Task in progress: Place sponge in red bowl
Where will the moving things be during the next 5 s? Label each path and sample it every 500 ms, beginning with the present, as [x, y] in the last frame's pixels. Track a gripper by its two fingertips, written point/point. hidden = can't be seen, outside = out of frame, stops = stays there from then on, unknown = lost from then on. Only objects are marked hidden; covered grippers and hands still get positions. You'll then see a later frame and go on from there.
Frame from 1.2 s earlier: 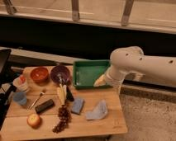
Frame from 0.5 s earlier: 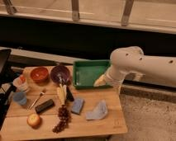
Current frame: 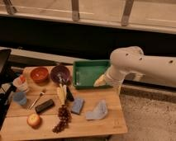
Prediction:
robot's right gripper: [96, 85]/[117, 92] [96, 85]/[117, 92] [96, 85]/[116, 92] [84, 90]/[103, 95] [75, 93]/[94, 96] [75, 93]/[93, 96] [71, 94]/[89, 96] [73, 95]/[90, 99] [73, 97]/[87, 101] [75, 101]/[80, 102] [78, 100]/[79, 101]

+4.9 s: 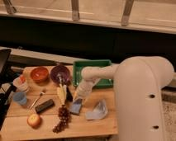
blue sponge: [76, 107] [80, 99] [82, 84] [73, 76] [71, 74] [65, 71] [55, 68] [45, 65] [41, 66] [39, 67] [40, 64]
robot's right gripper: [78, 101]/[79, 101] [82, 94]/[83, 94] [84, 79]/[85, 79] [72, 69]/[73, 69] [72, 69]/[73, 69] [71, 67]/[72, 67] [57, 62]/[58, 62] [48, 61]/[49, 61] [42, 63]/[43, 63] [39, 63]/[46, 64] [36, 60]/[51, 63]

